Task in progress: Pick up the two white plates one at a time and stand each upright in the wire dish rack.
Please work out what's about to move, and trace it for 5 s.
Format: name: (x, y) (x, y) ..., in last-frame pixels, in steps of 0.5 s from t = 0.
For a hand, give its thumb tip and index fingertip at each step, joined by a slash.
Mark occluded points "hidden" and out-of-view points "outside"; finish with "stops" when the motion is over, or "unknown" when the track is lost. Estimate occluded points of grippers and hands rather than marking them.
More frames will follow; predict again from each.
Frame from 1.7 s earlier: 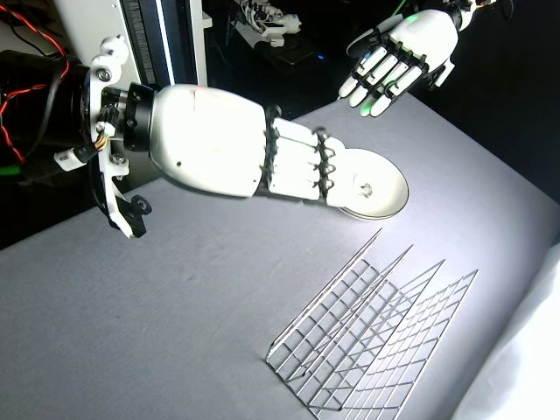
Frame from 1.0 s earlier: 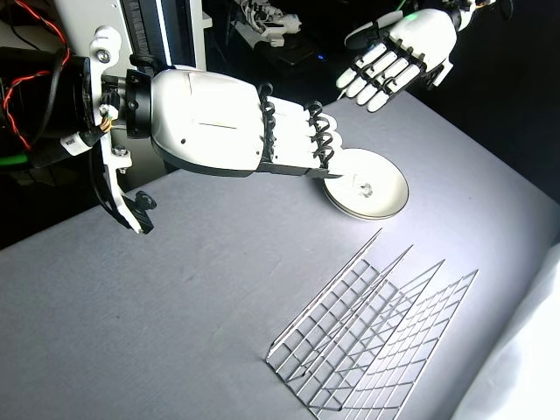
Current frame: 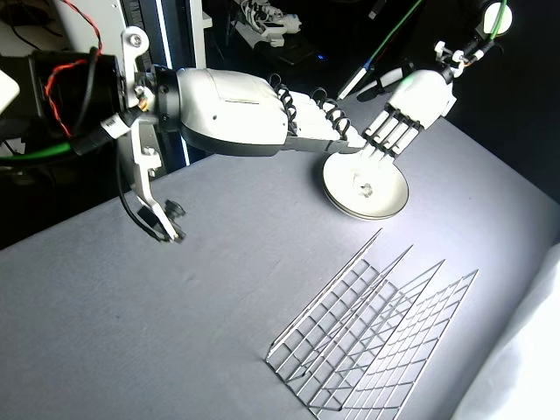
white plate: (366, 183) (366, 183) (366, 183) (364, 183) (359, 183) (354, 183) stops
left robot hand: (265, 125)/(355, 130) (267, 130)/(357, 130) (270, 135)/(358, 129) (276, 145)/(361, 134) (287, 161)/(365, 148) (298, 175)/(369, 161) (308, 183)/(368, 169) (318, 191)/(368, 176) (328, 193)/(366, 180) (337, 190)/(362, 182) (337, 185)/(355, 177)
right robot hand: (359, 98)/(356, 149) (360, 103)/(358, 155) (361, 108)/(360, 161) (357, 113)/(357, 164) (343, 118)/(348, 162) (332, 122)/(341, 160) stops

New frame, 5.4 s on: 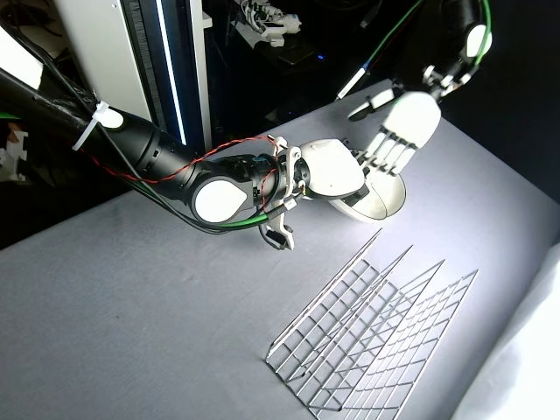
white plate: (352, 184) (350, 179) (344, 170) (364, 166) (383, 168) (398, 178) (413, 187) hidden hidden hidden (341, 351)
wire dish rack: (369, 335) (369, 335) (369, 335) (369, 335) (369, 335) (369, 335) (369, 335) (369, 335) (367, 336) (357, 340) (349, 342)
left robot hand: (337, 183)/(354, 175) (334, 179)/(354, 167) (331, 165)/(353, 151) (347, 156)/(375, 144) (364, 154)/(396, 143) (378, 159)/(414, 149) (392, 164)/(431, 155) (370, 223)/(413, 222) (348, 278)/(394, 284) (329, 314)/(372, 320) (318, 335)/(364, 343)
right robot hand: (350, 118)/(358, 165) (370, 100)/(383, 156) (372, 100)/(385, 156) (375, 102)/(386, 158) (376, 105)/(387, 162) (375, 109)/(387, 164) (374, 113)/(387, 167) (374, 116)/(387, 170) (374, 119)/(387, 172) (376, 122)/(390, 175) (375, 122)/(390, 176)

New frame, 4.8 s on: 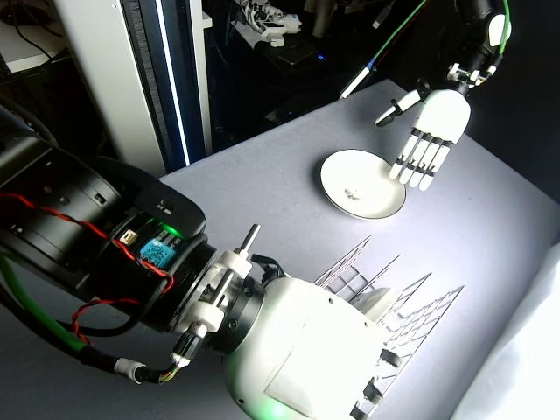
white plate: (363, 185) (363, 185) (363, 185) (375, 182) (377, 182) (377, 182) (377, 182) (377, 182) (377, 182) (377, 178) (370, 178)
left robot hand: (318, 336)/(359, 342) (318, 333)/(373, 345) (347, 276)/(484, 307) (366, 188)/(458, 169) (320, 197)/(415, 158) (327, 199)/(402, 163) (333, 204)/(394, 169) (334, 202)/(392, 170) (359, 190)/(384, 172) (360, 185)/(383, 166) (355, 184)/(379, 165)

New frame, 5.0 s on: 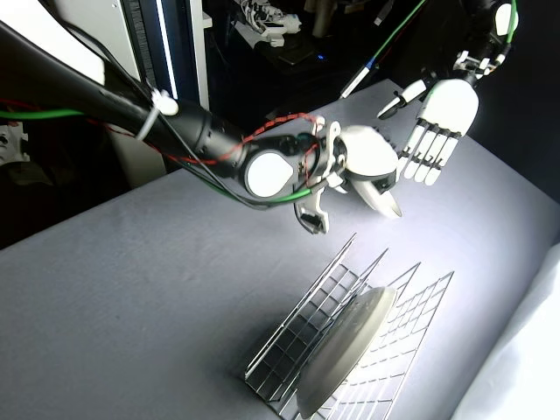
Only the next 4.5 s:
white plate: (347, 353) (347, 353) (347, 353) (347, 353) (347, 353) (345, 360) (343, 369) (338, 380) (321, 383) (321, 383)
white plate: (370, 178) (374, 159) (381, 148) (382, 168) (377, 210) (366, 237) (355, 260) (346, 277) stops
left robot hand: (355, 184)/(379, 165) (359, 160)/(385, 142) (365, 137)/(398, 122) (366, 145)/(404, 138) (359, 187)/(400, 184) (351, 213)/(397, 214) (343, 234)/(396, 239) (336, 249)/(403, 261) (342, 198)/(441, 240) (352, 190)/(446, 181)
right robot hand: (379, 116)/(395, 172) (395, 107)/(412, 169) (398, 105)/(414, 167) (398, 106)/(413, 167) (392, 110)/(412, 167) (389, 110)/(408, 166) (387, 108)/(405, 164) (383, 106)/(400, 162) (380, 103)/(395, 160) (379, 100)/(391, 157)

